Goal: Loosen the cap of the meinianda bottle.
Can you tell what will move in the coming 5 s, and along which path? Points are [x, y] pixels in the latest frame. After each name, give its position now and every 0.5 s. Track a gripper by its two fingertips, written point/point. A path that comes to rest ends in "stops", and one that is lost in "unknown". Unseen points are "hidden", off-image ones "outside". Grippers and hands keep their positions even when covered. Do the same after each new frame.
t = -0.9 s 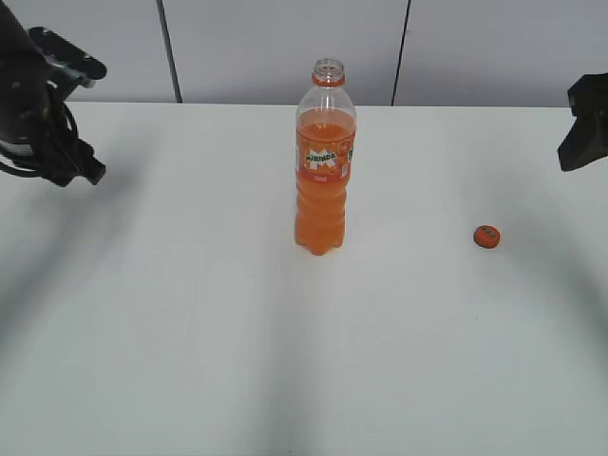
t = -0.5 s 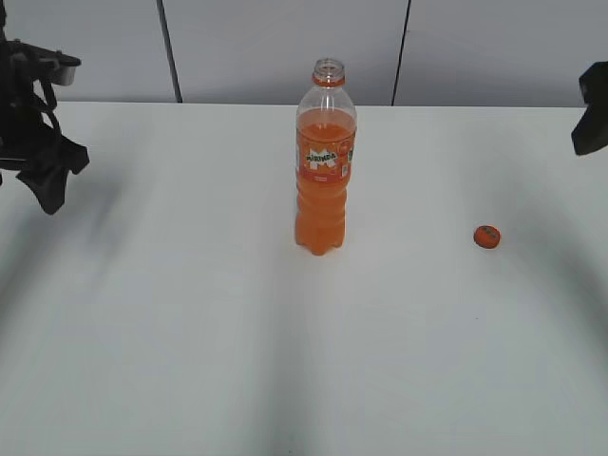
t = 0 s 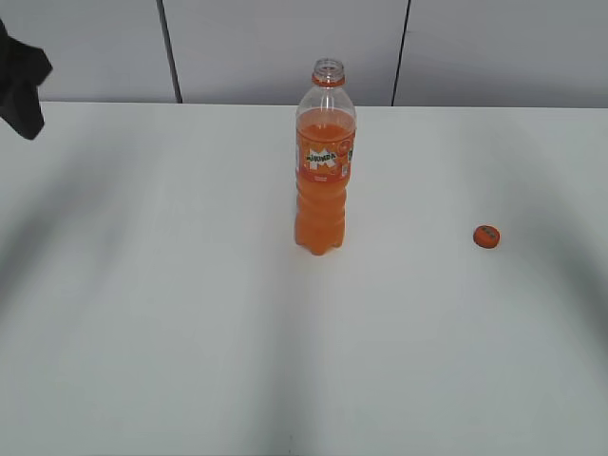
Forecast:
robot's left gripper: outside/[30, 114] outside outside outside outside outside stops

